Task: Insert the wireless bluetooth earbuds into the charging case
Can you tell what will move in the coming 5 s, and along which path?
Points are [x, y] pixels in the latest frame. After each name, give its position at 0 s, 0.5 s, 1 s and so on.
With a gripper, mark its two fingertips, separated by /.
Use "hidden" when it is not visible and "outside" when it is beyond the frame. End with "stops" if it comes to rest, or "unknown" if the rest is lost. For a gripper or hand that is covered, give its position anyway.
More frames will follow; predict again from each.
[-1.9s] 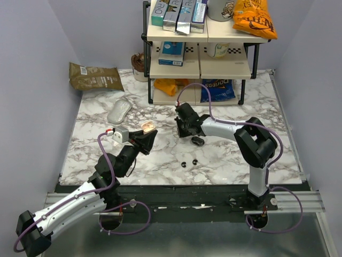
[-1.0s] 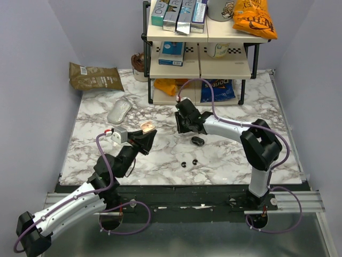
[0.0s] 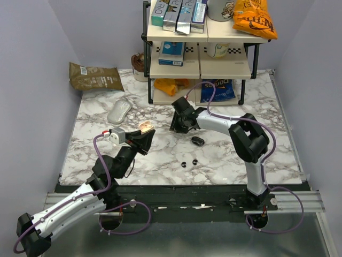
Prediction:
beige charging case: [146, 127] [146, 127] [146, 127] [146, 127] [146, 127] [145, 127] [145, 127] [146, 127] [154, 124] [166, 118] [178, 113]
beige earbud: [176, 134] [176, 134] hidden hidden hidden [177, 139] [177, 139] [177, 139] hidden hidden [181, 118]
robot's left gripper: [151, 127]/[154, 129] [151, 127]/[155, 129] [151, 127]/[155, 129] [151, 127]/[154, 129] [150, 127]/[154, 129] [150, 128]/[154, 129] [150, 128]/[154, 129] [150, 128]/[154, 129] [154, 123]/[158, 125] [172, 116]/[176, 120] [184, 112]/[187, 116]
robot's right gripper: [171, 129]/[177, 131] [174, 131]/[176, 131] [174, 136]/[177, 134] [170, 132]/[179, 130] [173, 136]/[180, 136] [176, 137]/[181, 137] [178, 137]/[180, 137] [182, 137]/[183, 137] [184, 104]/[185, 104] [184, 116]/[184, 115] [181, 120]/[181, 119]

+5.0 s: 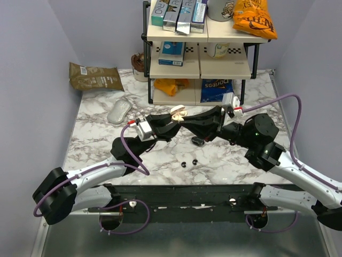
beige earbud: [181, 118] [176, 113] [176, 112] [174, 111] [176, 114] [175, 113] [175, 114] [176, 114] [176, 114] [176, 114] hidden
robot's right gripper: [181, 120]/[181, 119] [177, 113]/[177, 112] [176, 113]/[177, 111] [174, 112]/[175, 111] [174, 114]/[177, 110] [174, 114]/[179, 106] [180, 102]/[182, 100] [182, 110]/[182, 110] [178, 116]/[178, 116] stops

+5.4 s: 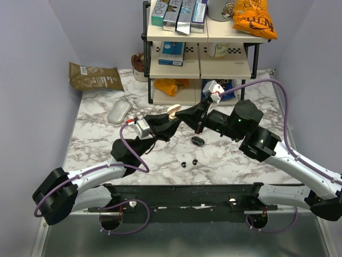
beige charging case: [174, 112] [175, 115] [176, 119] [177, 122] [176, 122] [176, 122] hidden hidden hidden [169, 126] [169, 126]
robot's left gripper: [180, 111]/[184, 115] [180, 117]/[183, 122] [181, 120]/[184, 125] [182, 120]/[185, 125] [181, 120]/[184, 124] [180, 117]/[183, 121] [172, 111]/[175, 111] [173, 124]/[176, 123] [171, 126]/[175, 125] [162, 128]/[167, 125] [149, 123]/[165, 121]
robot's right gripper: [175, 113]/[175, 113] [182, 99]/[186, 95] [176, 108]/[180, 104] [177, 113]/[179, 111] [179, 117]/[180, 116] [184, 117]/[187, 115] [194, 125]/[199, 122] [195, 127]/[201, 124] [195, 127]/[201, 125] [196, 128]/[202, 126] [199, 130]/[207, 128]

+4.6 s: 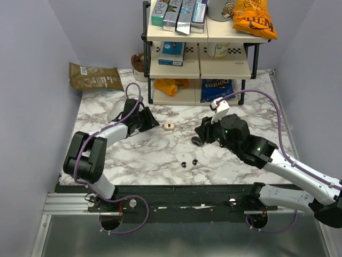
robot's left gripper: [154, 126]/[160, 124] [150, 130]/[165, 127] [180, 128]/[195, 130] [190, 139]/[204, 145] [188, 138]/[203, 144] [190, 140]/[206, 144] [189, 140]/[205, 142] [189, 140]/[205, 142] [190, 140]/[203, 143] [186, 141]/[198, 145] [173, 138]/[183, 146]
robot's right gripper: [196, 128]/[202, 126] [201, 131]/[211, 129] [210, 131]/[222, 130] [211, 133]/[223, 131] [211, 133]/[223, 132] [212, 133]/[224, 132] [213, 133]/[225, 132] [213, 134]/[225, 133] [213, 135]/[225, 133] [214, 129]/[226, 128] [199, 127]/[211, 123]

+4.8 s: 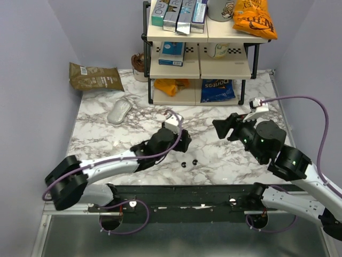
black charging case: hidden [176, 140] [176, 140] [176, 139] [176, 138] [175, 137] [176, 136] [179, 134] [187, 137] [189, 135] [186, 138]
robot's left gripper: [180, 134]/[191, 139] [174, 135]/[183, 147] [176, 133]/[184, 146] [174, 133]/[183, 146] [173, 133]/[182, 145] [172, 132]/[182, 145] [172, 132]/[181, 144] [171, 127]/[183, 142] [171, 125]/[182, 143] [186, 136]/[187, 155] [188, 137]/[188, 152]
robot's right gripper: [213, 120]/[226, 118] [184, 134]/[194, 127] [174, 135]/[183, 127] [174, 135]/[184, 127] [178, 131]/[189, 124] [176, 132]/[185, 126] [177, 132]/[180, 130] [180, 128]/[180, 128] [188, 128]/[188, 128] [191, 126]/[191, 126] [185, 131]/[185, 131]

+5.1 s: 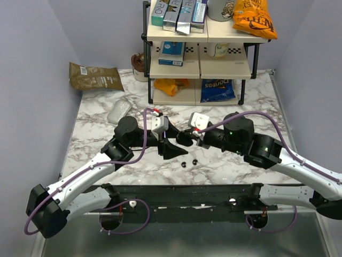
black charging case: [185, 139] [185, 138] [185, 138] [178, 139] [167, 140] [164, 138] [164, 138] stops
robot's left gripper: [188, 137]/[189, 152] [188, 140]/[189, 146] [188, 141]/[189, 146] [180, 141]/[181, 146] [170, 142]/[173, 146] [167, 140]/[170, 144] [168, 141]/[171, 144] [169, 141]/[172, 145] stops
robot's right gripper: [185, 131]/[185, 131] [185, 131]/[185, 131] [185, 132]/[187, 127] [205, 114]/[214, 109] [194, 160]/[200, 157] [188, 161]/[194, 159] [187, 161]/[194, 159] [188, 161]/[194, 159] [190, 162]/[197, 160] [193, 161]/[198, 160] [196, 160]/[200, 160]

